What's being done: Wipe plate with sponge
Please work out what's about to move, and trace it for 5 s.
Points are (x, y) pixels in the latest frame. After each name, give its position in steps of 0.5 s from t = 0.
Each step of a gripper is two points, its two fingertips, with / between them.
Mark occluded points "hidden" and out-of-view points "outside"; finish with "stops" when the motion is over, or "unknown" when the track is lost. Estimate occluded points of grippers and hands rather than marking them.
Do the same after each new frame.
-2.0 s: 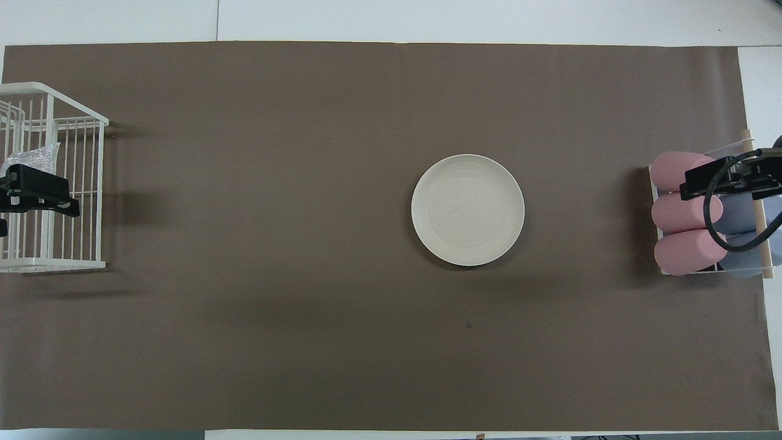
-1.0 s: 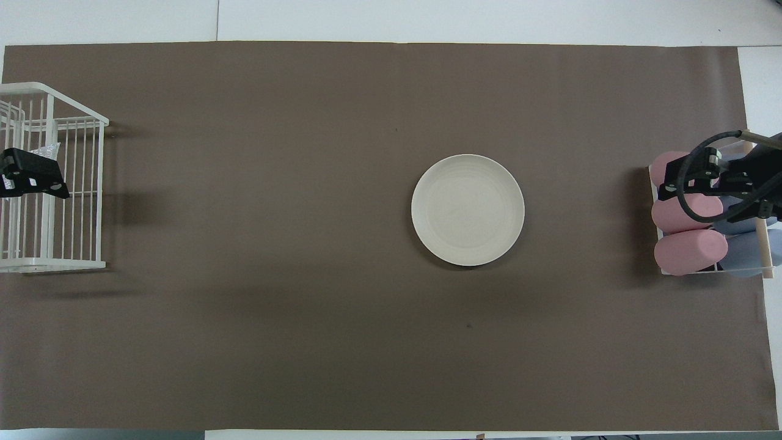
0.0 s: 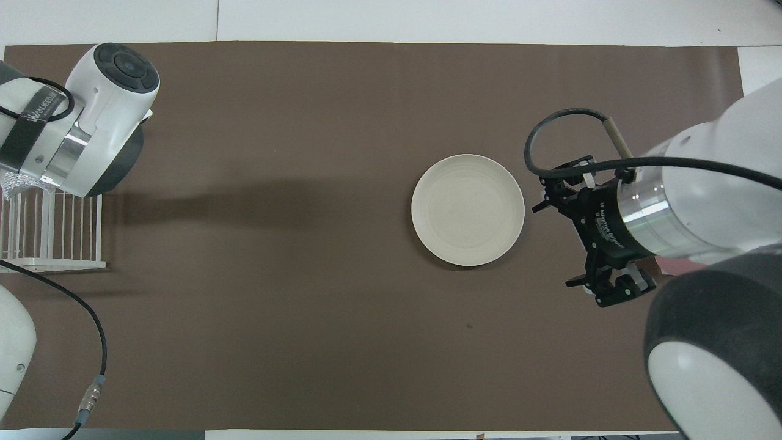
silver mesh sponge: (26, 172) (26, 175) (26, 174) (41, 181) (114, 192) (188, 202) (235, 232) (292, 288) (307, 317) (305, 325) (310, 320)
robot's left gripper: (86, 171)/(22, 160) (75, 169)/(21, 157) (48, 165)/(44, 164) (48, 165)/(44, 165) (94, 188)/(90, 189) (151, 184)/(150, 186) (216, 228)/(216, 230) (283, 276)/(283, 276) (301, 314)/(301, 314) stops
robot's right gripper: (547, 286)/(523, 215) (526, 282)/(510, 211) (469, 294)/(459, 224) (470, 295)/(461, 224) (471, 295)/(461, 225) (471, 295)/(462, 225) (428, 303)/(425, 232) (347, 337)/(341, 268) (338, 339)/(332, 272) (332, 323)/(329, 296) (330, 314)/(330, 310)

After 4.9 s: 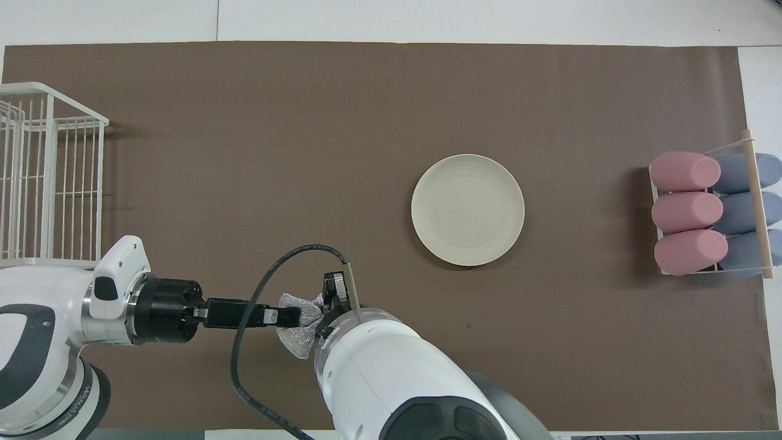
silver mesh sponge: (304, 324) (337, 301) (375, 279) (417, 255) (445, 237) (476, 219) (483, 218) (454, 225) (448, 224) (466, 216) (431, 231)
robot's left gripper: (296, 317)/(296, 317) (289, 324)/(295, 323) (274, 325)/(275, 325) (259, 315)/(242, 310) (235, 298)/(204, 295) (222, 283)/(182, 286) (222, 281)/(181, 286) (221, 280)/(181, 286) stops
robot's right gripper: (330, 314)/(330, 309) (339, 307)/(339, 303) (425, 233)/(424, 230) (452, 226)/(451, 223) (453, 230)/(452, 228) (491, 207)/(490, 205) (488, 208)/(486, 206) (443, 223)/(442, 221) (472, 208)/(471, 206) (481, 204)/(479, 202) (438, 226)/(436, 223)

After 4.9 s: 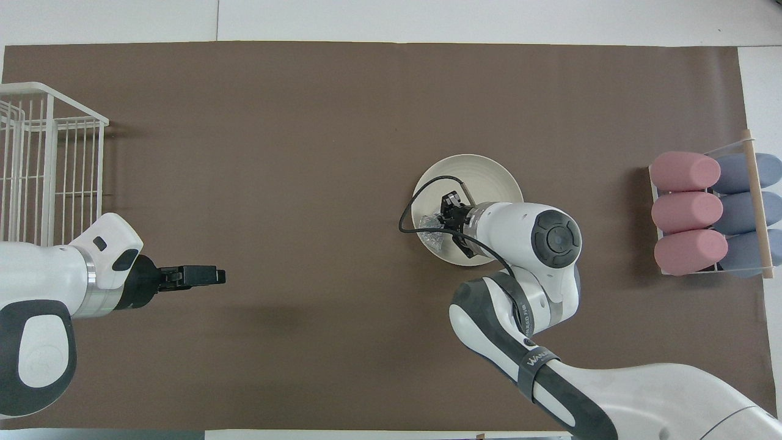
silver mesh sponge: (433, 230) (425, 234) (420, 232) (402, 234) (378, 245) (374, 250) (370, 255) (370, 258) (367, 260) (370, 255) (346, 254)
robot's left gripper: (220, 275)/(179, 281) (220, 274)/(179, 281) (219, 273)/(179, 281) (244, 240)/(222, 261) (258, 218)/(252, 247) (321, 235)/(306, 258) (358, 238)/(337, 255) (367, 242)/(351, 250) (372, 253)/(369, 255) (359, 249)/(358, 250) (331, 251)/(329, 252)
robot's right gripper: (441, 223)/(440, 221) (437, 226)/(436, 224) (431, 227)/(430, 224) (417, 229)/(416, 226) (391, 249)/(390, 245) (392, 255)/(392, 251) (392, 256)/(392, 252) (393, 257)/(393, 253) (395, 258)/(394, 254) (433, 273)/(420, 238) (578, 231)/(523, 189)

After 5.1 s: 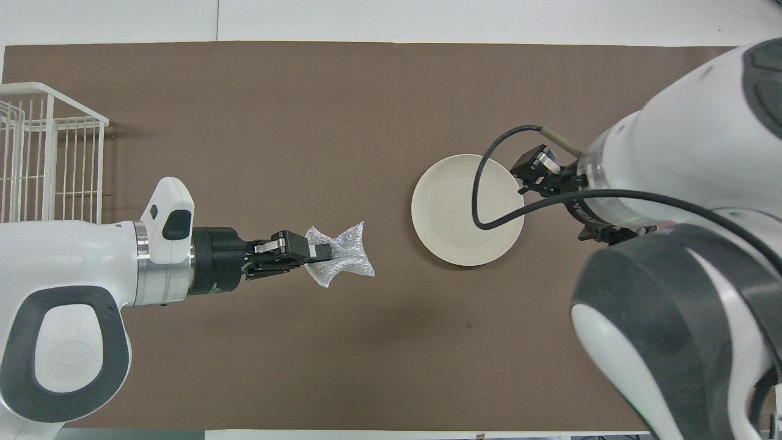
silver mesh sponge: (338, 254) (298, 264) (190, 265) (136, 268) hidden hidden (37, 191) (37, 191) (36, 191) (33, 190) (24, 187)
robot's left gripper: (319, 252)/(317, 253) (269, 263)/(266, 264) (187, 257)/(184, 258) (103, 255)/(98, 255) (27, 212)/(22, 211) (22, 176)/(18, 174) (26, 179)/(21, 178) (33, 180)/(29, 178) (60, 184)/(10, 168) (71, 186)/(11, 168) (64, 189)/outside
robot's right gripper: (608, 219)/(551, 181) (703, 204)/(635, 185) (747, 198)/(677, 194) (756, 203)/(687, 203) (766, 208)/(697, 207) stops

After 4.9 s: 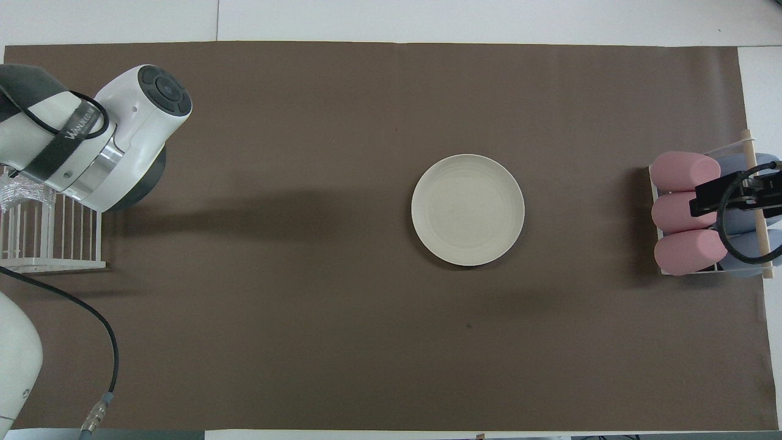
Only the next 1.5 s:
robot's left gripper: (69, 188)/outside (44, 192)/outside (58, 216)/outside (79, 206)/(12, 230)

